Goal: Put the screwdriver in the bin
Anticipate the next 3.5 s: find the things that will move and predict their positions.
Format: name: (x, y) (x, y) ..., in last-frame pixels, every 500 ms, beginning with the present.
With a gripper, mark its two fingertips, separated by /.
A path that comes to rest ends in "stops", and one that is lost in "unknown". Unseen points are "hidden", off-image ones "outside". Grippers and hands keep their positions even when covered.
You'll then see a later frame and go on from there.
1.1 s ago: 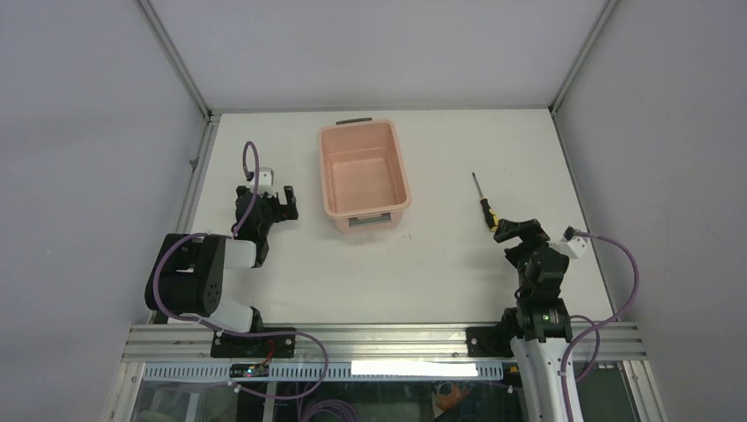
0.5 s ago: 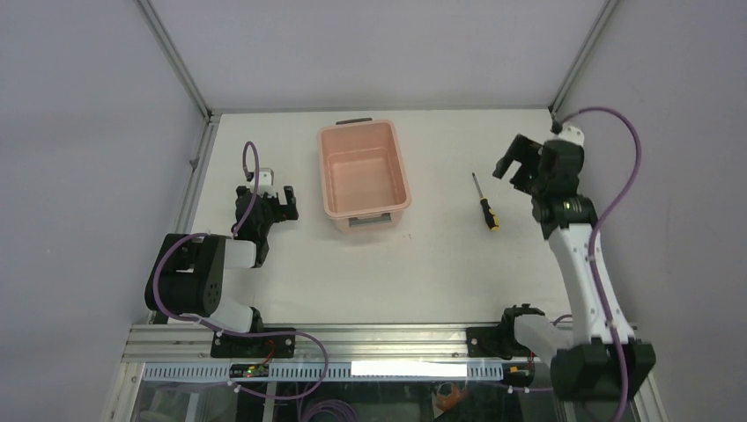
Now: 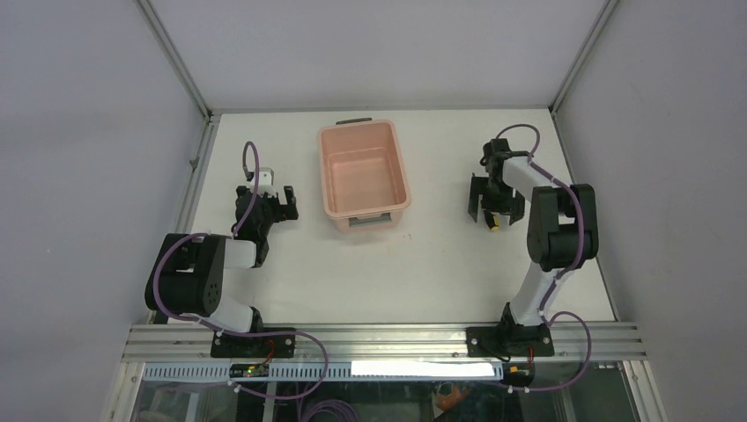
screwdriver with black and yellow handle: (484, 203) (485, 194) (482, 128) (421, 146) (366, 190) (363, 196) stops
right gripper: (473, 219)/(511, 223) (480, 200)/(491, 200) (477, 138)/(487, 139) (416, 157)/(426, 156) (362, 199)/(374, 195) (357, 193)/(385, 189) (409, 158)/(454, 158) (469, 223)/(510, 234)

